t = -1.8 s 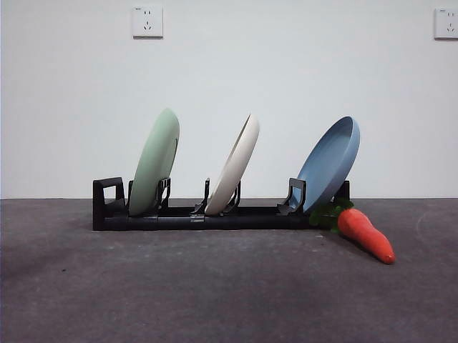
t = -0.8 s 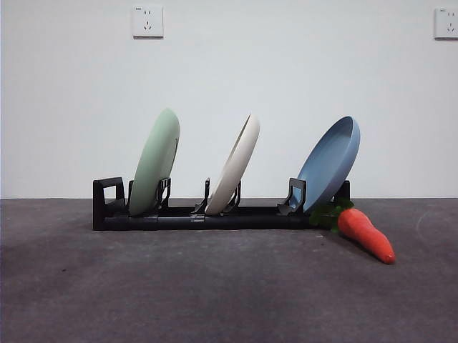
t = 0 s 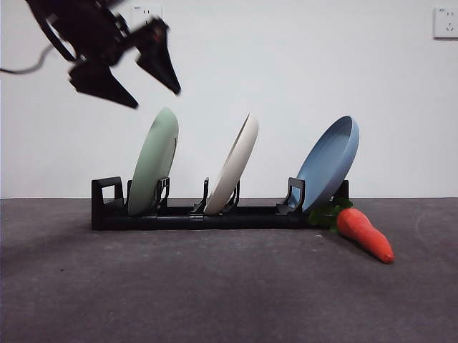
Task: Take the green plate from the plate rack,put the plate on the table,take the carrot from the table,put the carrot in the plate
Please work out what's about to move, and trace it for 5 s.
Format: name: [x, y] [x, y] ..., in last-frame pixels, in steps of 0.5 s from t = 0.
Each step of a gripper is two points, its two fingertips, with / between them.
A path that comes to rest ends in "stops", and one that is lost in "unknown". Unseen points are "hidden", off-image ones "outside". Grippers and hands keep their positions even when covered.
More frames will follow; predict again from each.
green plate: [154, 163] [154, 163] [155, 153] [138, 47] [191, 79] [238, 213] [235, 254] stops
left gripper: [137, 106]/[178, 93] [149, 139]/[180, 136] [164, 126]/[173, 128] [146, 5]/[154, 8] [206, 77]/[213, 73] [264, 229]/[276, 214] [277, 302]/[315, 273] [252, 113]/[310, 121] outside outside outside
right gripper: outside outside outside outside outside outside outside outside [354, 133]/[417, 152] [327, 213]/[385, 223] [343, 232]/[371, 225]

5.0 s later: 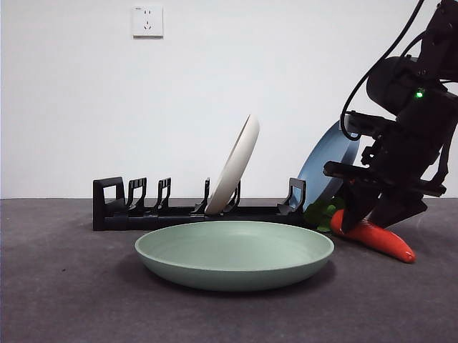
orange carrot with green leaves: [361, 232] [253, 217] [222, 227] [223, 241] stops
right gripper: [344, 232]/[370, 225] [235, 219]/[265, 209] [201, 194]/[250, 196] [245, 115]/[311, 151] [312, 21]/[382, 91] outside outside outside outside outside outside

